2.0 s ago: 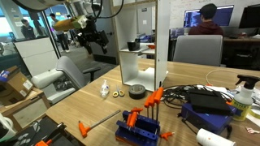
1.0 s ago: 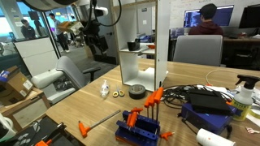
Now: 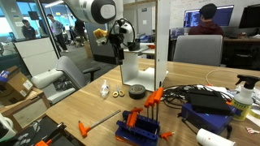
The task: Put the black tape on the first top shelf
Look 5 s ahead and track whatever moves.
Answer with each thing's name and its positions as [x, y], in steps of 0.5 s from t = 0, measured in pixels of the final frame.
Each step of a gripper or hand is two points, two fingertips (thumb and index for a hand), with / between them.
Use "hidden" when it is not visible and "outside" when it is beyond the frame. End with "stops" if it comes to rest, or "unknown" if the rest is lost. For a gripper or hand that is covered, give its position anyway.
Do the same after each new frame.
black tape roll: [137, 92] [137, 92] [137, 92] [137, 92] [137, 92] [137, 92] [137, 92] [138, 89] [132, 82] [126, 75] [122, 47]
gripper: [120, 64]/[116, 57] [131, 77]/[127, 70] [136, 87]/[133, 79] [138, 94]/[135, 86] [139, 99]/[136, 91] [139, 101]/[136, 95] [139, 99]/[138, 97] [140, 96]/[139, 94] [135, 93]/[133, 90] [129, 84]/[128, 82] [127, 57]/[126, 55]

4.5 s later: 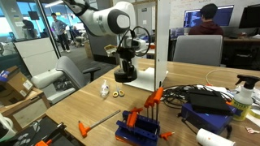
black tape roll: [126, 75] [121, 46] [116, 15] hidden hidden hidden [135, 0] [140, 0] stops
human hand: outside outside outside outside outside [1, 9]/[3, 11] [2, 6]/[4, 1] [2, 6]/[4, 1] [1, 9]/[4, 5] [1, 11]/[4, 9] outside
gripper: [129, 83]/[128, 80] [127, 54]/[125, 53] [123, 17]/[121, 17] outside outside outside outside outside outside outside outside

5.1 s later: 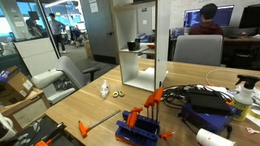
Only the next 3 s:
gripper: outside outside outside outside outside [90, 14]/[72, 18] [64, 42]/[48, 42]

